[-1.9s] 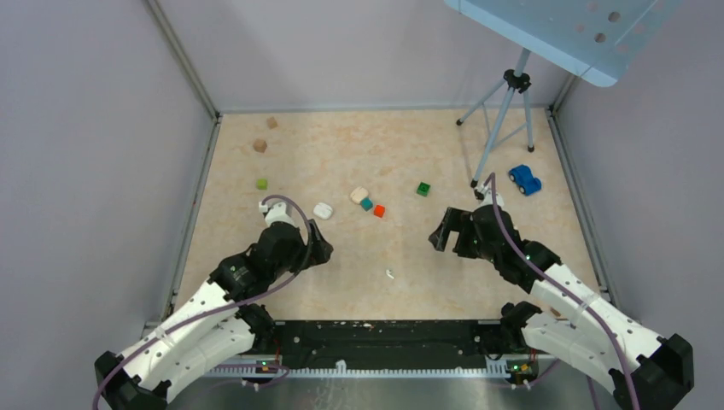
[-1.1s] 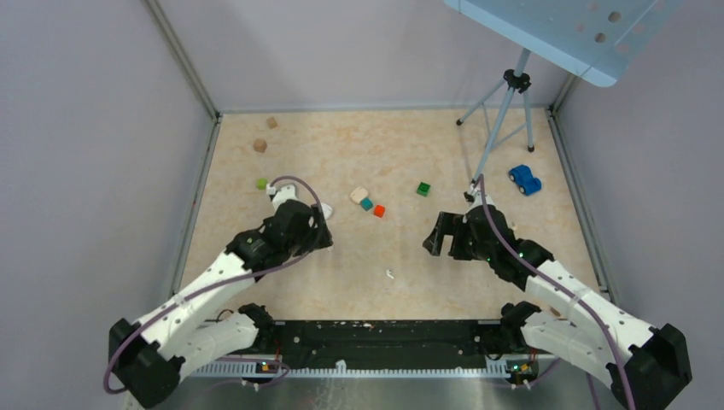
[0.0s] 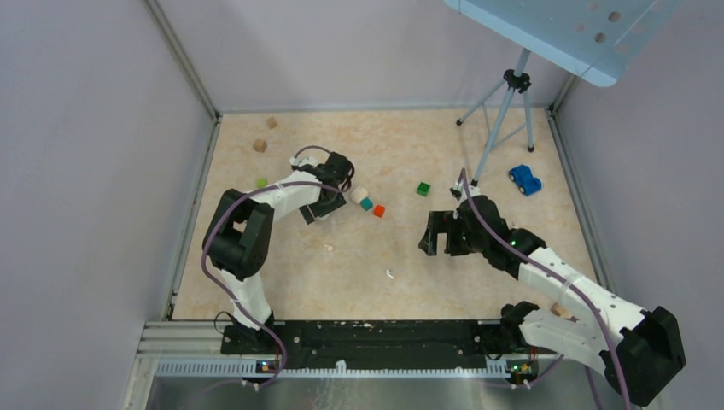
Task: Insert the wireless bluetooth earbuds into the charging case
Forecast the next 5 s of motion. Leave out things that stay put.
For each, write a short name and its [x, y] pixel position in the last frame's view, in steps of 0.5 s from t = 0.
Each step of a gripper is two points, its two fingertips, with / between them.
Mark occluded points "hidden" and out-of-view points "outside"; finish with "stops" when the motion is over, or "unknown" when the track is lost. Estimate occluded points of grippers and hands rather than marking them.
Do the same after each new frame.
white earbud charging case: [324, 211] [333, 209] [345, 209] [369, 216] [392, 273] [408, 320] [408, 321] [408, 321] hidden hidden hidden
robot's left gripper: [310, 219]/[330, 208] [319, 214]/[333, 207] [340, 213]/[354, 210] [369, 215]/[380, 213] [376, 228]/[385, 231] [368, 239]/[381, 244] [339, 254]/[366, 254] [331, 245]/[359, 241] [333, 247]/[362, 244] [337, 248]/[365, 245] [339, 248]/[367, 246]
robot's right gripper: [420, 245]/[449, 242] [420, 246]/[449, 244] [423, 243]/[452, 242] [408, 223]/[433, 229] [394, 214]/[409, 226] [416, 230]/[436, 237] [410, 293]/[436, 287] [402, 313]/[427, 297] [406, 323]/[423, 307] [406, 321]/[420, 307] [408, 318]/[419, 307]

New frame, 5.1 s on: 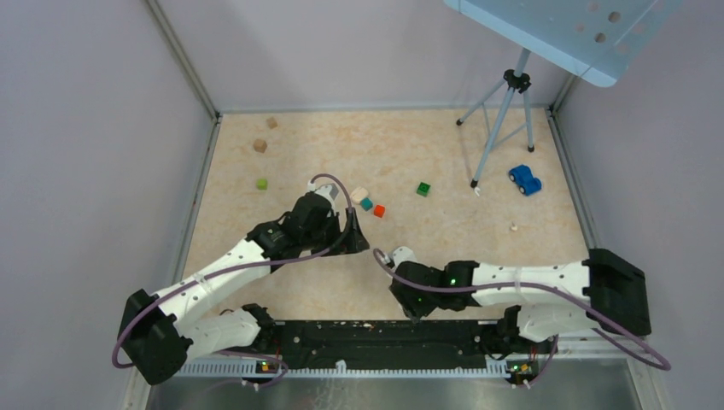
white earbud charging case: hidden [396, 258] [396, 260] [396, 264] [433, 270] [473, 277] [473, 277] [473, 277] hidden [462, 277] [455, 276]
white wireless earbud: hidden [389, 273] [389, 273] [389, 273] [357, 269] [322, 265] stops
robot's left gripper: [339, 248]/[367, 245] [365, 244]/[385, 239] [381, 252]/[393, 248] [393, 256]/[398, 254] [387, 253]/[389, 252] [360, 242]/[366, 241] [351, 248]/[370, 245] [350, 252]/[371, 249] stops
robot's right gripper: [407, 310]/[419, 300] [395, 266]/[407, 259] [395, 264]/[407, 257] [393, 264]/[405, 257] [396, 261]/[421, 250] [440, 259]/[471, 264] [465, 262]/[496, 276] [454, 264]/[485, 273] [457, 269]/[488, 280] [448, 265]/[478, 273] [436, 268]/[465, 274]

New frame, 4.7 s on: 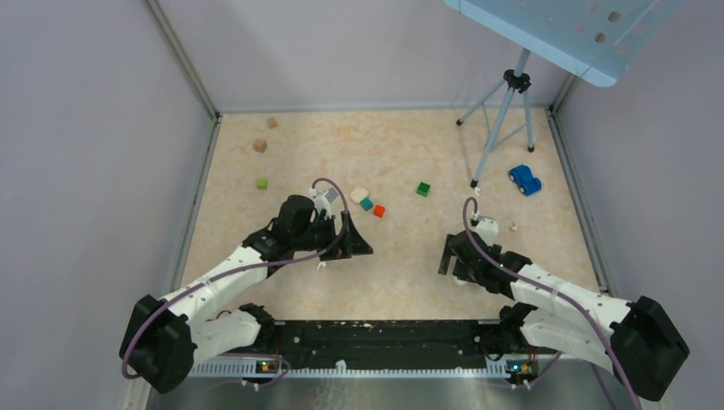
white earbud charging case: [462, 277] [449, 275] hidden hidden hidden hidden hidden hidden hidden [421, 278] [420, 279]
robot's right gripper: [443, 265]/[473, 271] [432, 272]/[460, 278] [425, 278]/[454, 278] [434, 280]/[458, 281] [427, 285]/[455, 281] [410, 288]/[438, 281] [416, 291]/[445, 283] [425, 286]/[448, 280] [423, 282]/[445, 274] [406, 280]/[429, 272] [428, 285]/[451, 283]

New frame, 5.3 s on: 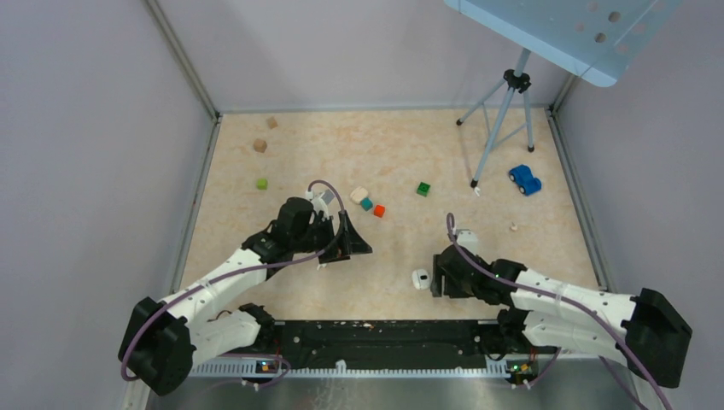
white earbud charging case: [421, 279] [417, 276] [415, 276] hidden hidden hidden hidden [391, 276] [391, 277] stops
robot's left gripper: [351, 256]/[371, 249] [350, 258]/[370, 251] [349, 258]/[370, 251] [350, 255]/[371, 250] [352, 260]/[372, 254] [352, 257]/[372, 248] [360, 266]/[375, 256] [370, 273]/[384, 266] [383, 273]/[395, 269] [394, 276]/[399, 275] [392, 277]/[396, 276]
robot's right gripper: [433, 287]/[454, 287] [425, 283]/[446, 282] [414, 280]/[440, 276] [408, 287]/[433, 275] [407, 282]/[424, 272] [405, 285]/[419, 275] [391, 281]/[403, 270] [388, 282]/[399, 270] [388, 283]/[399, 270] [390, 285]/[401, 273] [387, 286]/[404, 268]

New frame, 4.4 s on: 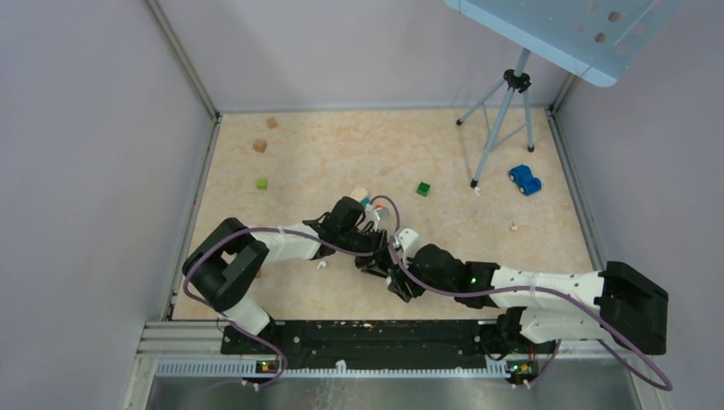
white earbud charging case: [390, 279] [388, 281] [386, 283] [387, 253] [386, 237] stops
robot's left gripper: [393, 276]/[398, 275] [394, 276]/[398, 275] [385, 277]/[389, 277] [385, 249]/[389, 248] [383, 237]/[386, 236] stops
robot's right gripper: [390, 285]/[401, 273] [388, 286]/[403, 270] [388, 282]/[409, 265] [407, 248]/[428, 246] [396, 246]/[406, 248] [396, 238]/[400, 241] [392, 239]/[393, 240] stops

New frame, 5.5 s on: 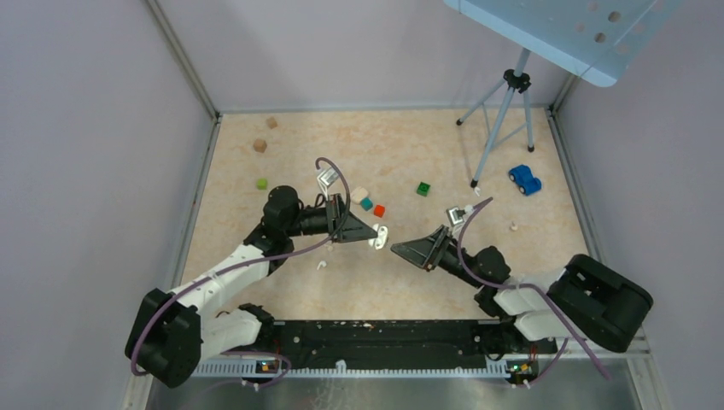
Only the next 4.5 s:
white earbud charging case: [379, 237] [377, 236] [376, 237] [374, 240] [373, 241] [375, 240] [376, 241] [373, 246] stops
robot's left gripper: [376, 233]/[377, 232] [373, 233]/[374, 232] [373, 235]/[374, 234] [372, 236]/[373, 235] [357, 240]/[370, 235] [348, 236]/[364, 234] [364, 241]/[371, 241] [367, 244]/[371, 244] [361, 241]/[370, 243] [358, 245]/[369, 249]
robot's right gripper: [392, 244]/[392, 246] [384, 239]/[389, 239] [377, 240]/[380, 241] [374, 241]/[374, 241] [373, 242]/[373, 243] [375, 240]/[375, 241] [375, 242]/[375, 243] [369, 249]/[369, 250] stops

